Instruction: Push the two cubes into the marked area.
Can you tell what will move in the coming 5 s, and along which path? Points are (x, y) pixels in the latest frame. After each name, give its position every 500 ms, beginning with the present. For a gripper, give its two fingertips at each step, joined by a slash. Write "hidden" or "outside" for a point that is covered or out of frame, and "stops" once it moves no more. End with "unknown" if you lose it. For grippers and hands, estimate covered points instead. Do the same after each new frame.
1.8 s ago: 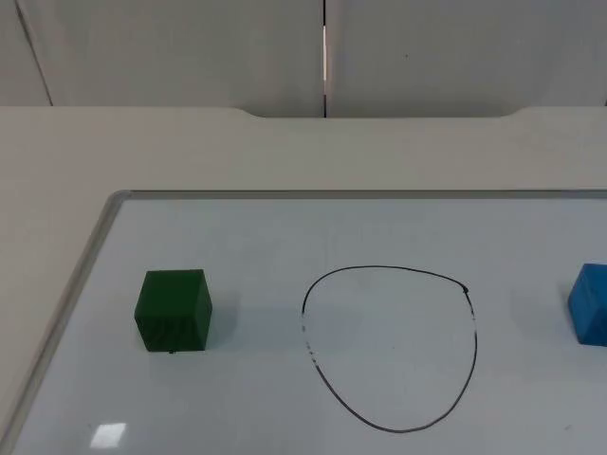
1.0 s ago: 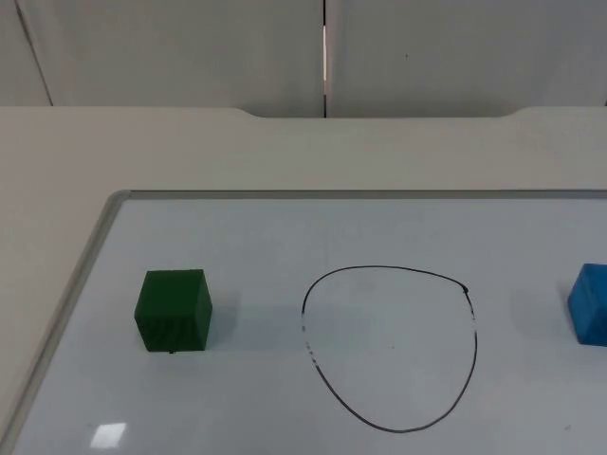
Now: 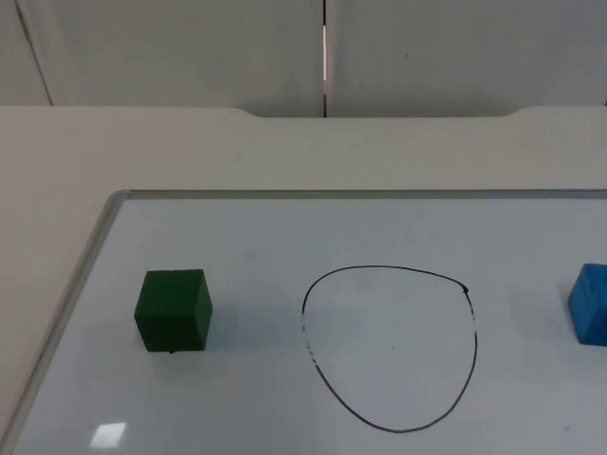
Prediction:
robot's left gripper: outside outside outside outside outside outside (24, 289)/(24, 289) (60, 284)/(60, 284) (65, 312)/(65, 312) (80, 314)/(80, 314) (99, 309)/(99, 309)

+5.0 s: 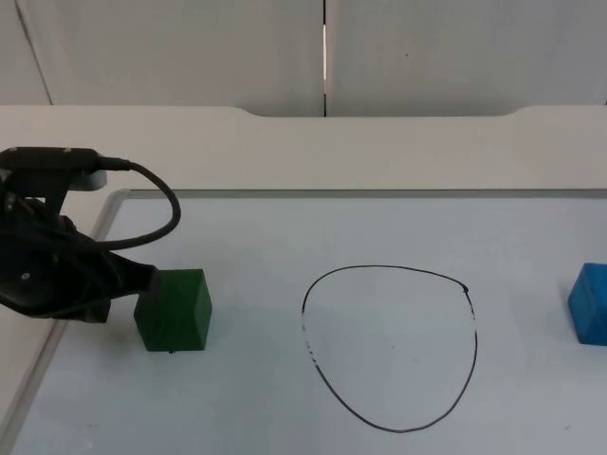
green cube: (174, 310) (174, 310) (180, 310) (186, 311) (193, 311) (195, 311) (210, 309) (244, 310) (260, 311) (273, 312) (287, 312)
robot's left gripper: (99, 309)/(99, 309) (120, 316)/(120, 316) (139, 314)/(139, 314) (144, 314)/(144, 314) (156, 328)/(156, 328) (160, 329)/(160, 329) (175, 320)/(175, 320) (217, 312)/(217, 312) (221, 316)/(221, 316) (238, 316)/(238, 316) (259, 320)/(259, 320)

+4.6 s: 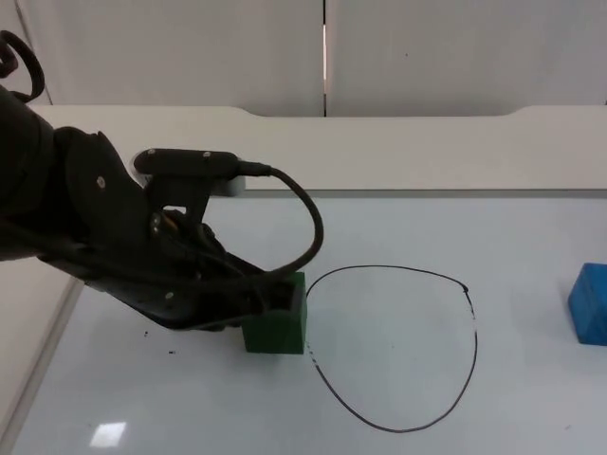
green cube: (275, 312) (290, 312) (304, 313) (314, 313) (316, 312) (332, 312) (343, 310) (362, 313) (367, 314) stops
robot's left gripper: (238, 316)/(238, 316) (260, 320)/(260, 320) (260, 318)/(260, 318) (279, 315)/(279, 315) (280, 309)/(280, 309) (297, 311)/(297, 311) (303, 307)/(303, 307) (334, 311)/(334, 311) (334, 319)/(334, 319) (322, 296)/(322, 296) (196, 206)/(196, 206)

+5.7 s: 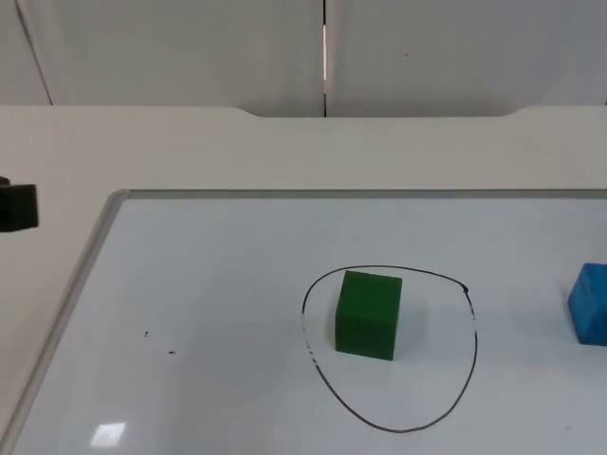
blue cube: (604, 304) (604, 304) (604, 304) (604, 304) (604, 304) (604, 304) (604, 304) (597, 304) (594, 304) (584, 305) (563, 305)

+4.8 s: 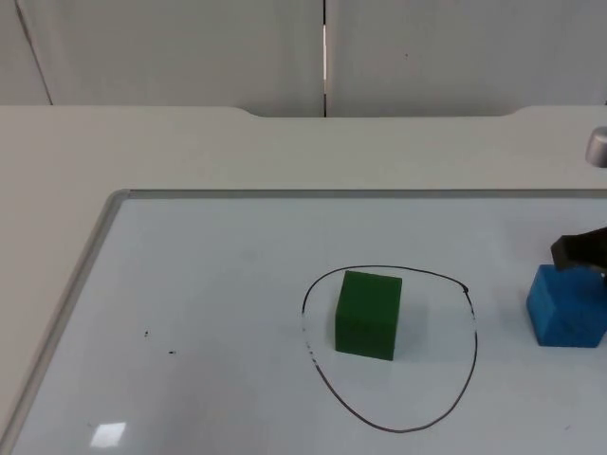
blue cube: (570, 305) (553, 305) (541, 306) (531, 306) (508, 306) (486, 307) (478, 308) (461, 309) (447, 309) (433, 308) (427, 308)
robot's right gripper: outside outside (600, 312)/(600, 312) (581, 316)/(581, 316) (564, 316)/(565, 316) (543, 312)/(543, 312) (535, 308)/(535, 308) (508, 302)/(509, 302) (507, 302)/(508, 303) (486, 299)/(487, 299) (541, 196)/(542, 196)

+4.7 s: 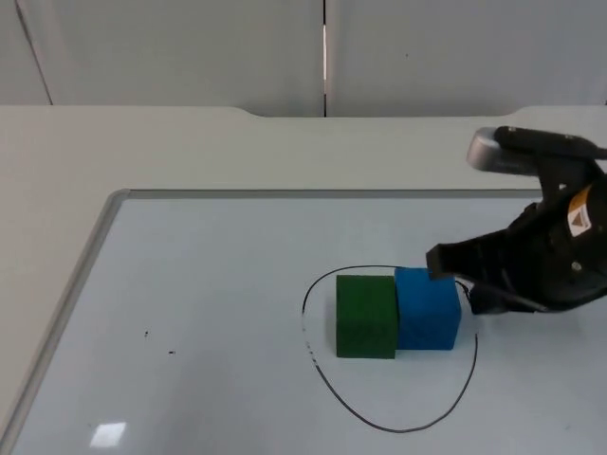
robot's right gripper: (497, 298)/(498, 299) outside outside stops

